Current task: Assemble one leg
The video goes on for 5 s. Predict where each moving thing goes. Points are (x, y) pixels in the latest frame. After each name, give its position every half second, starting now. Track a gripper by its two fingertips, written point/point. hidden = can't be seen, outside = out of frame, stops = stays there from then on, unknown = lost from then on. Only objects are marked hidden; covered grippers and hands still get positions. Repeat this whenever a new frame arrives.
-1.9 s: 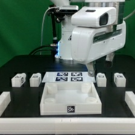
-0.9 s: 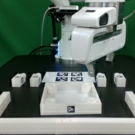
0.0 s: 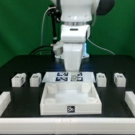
white square tabletop: (70, 98) (70, 98) (70, 98) (71, 100) (74, 101) (93, 105) (103, 108) stops
gripper: (76, 78)/(78, 70) (66, 93)/(65, 84) (66, 92)/(65, 86) (65, 89)/(65, 89) (66, 90)/(66, 89) (89, 94)/(89, 93) (94, 96)/(94, 96) (94, 98)/(93, 94) (95, 101)/(92, 92) (94, 100)/(92, 91) (100, 78)/(105, 72)

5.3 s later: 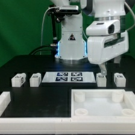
white table leg: (120, 80) (120, 80) (120, 80) (120, 80) (120, 80) (120, 80) (121, 80) (122, 80) (122, 80) (120, 75) (121, 65)
gripper: (107, 74)/(118, 69) (107, 73)/(126, 70) (111, 73)/(130, 71) (110, 71)/(129, 70) (112, 73)/(130, 72) (114, 76)/(131, 76) (113, 80)/(131, 80) (118, 80)/(126, 80) (118, 80)/(126, 80) (116, 75)/(124, 74) (117, 56)/(127, 54)

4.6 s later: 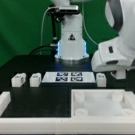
white table leg: (119, 73) (121, 63) (121, 61) (123, 59) (129, 67) (134, 84) (132, 92) (130, 96) (129, 98) stops
gripper: (115, 71)/(123, 70) (118, 51)/(128, 50) (114, 65)/(124, 63) (124, 39)/outside (121, 49)/(132, 48) (129, 72)/outside (126, 85)/outside (123, 91)/(134, 89) (123, 92)/(134, 90) (116, 94)/outside (116, 94)/outside

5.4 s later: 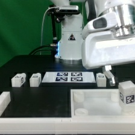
gripper: (118, 84)/outside (113, 88)/outside (116, 93)/outside (119, 92)/outside (122, 90)/outside (124, 88)/(134, 91) (127, 88)/(134, 93) (120, 88)/outside (117, 94)/outside (120, 95)/outside (123, 94)/outside

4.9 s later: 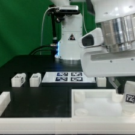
white table leg: (131, 99) (128, 99) (127, 99) (127, 99) (127, 99) (127, 99) (127, 99) (128, 99) (129, 99) stops
gripper: (124, 94)/outside (118, 94)/(126, 97) (118, 94)/(125, 97) (115, 92)/outside (113, 97)/outside (118, 96)/outside (118, 95)/(130, 96) (121, 92)/(125, 95) (122, 88)/outside (116, 91)/outside (114, 94)/outside

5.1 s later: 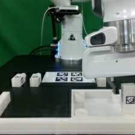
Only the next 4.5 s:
gripper: (117, 94)/outside (123, 92)/outside (123, 92)/outside (123, 92)/outside (133, 90)/outside (132, 91)/outside (124, 93)/outside (115, 97)/outside (121, 97)/(134, 98) (123, 95)/(127, 100)

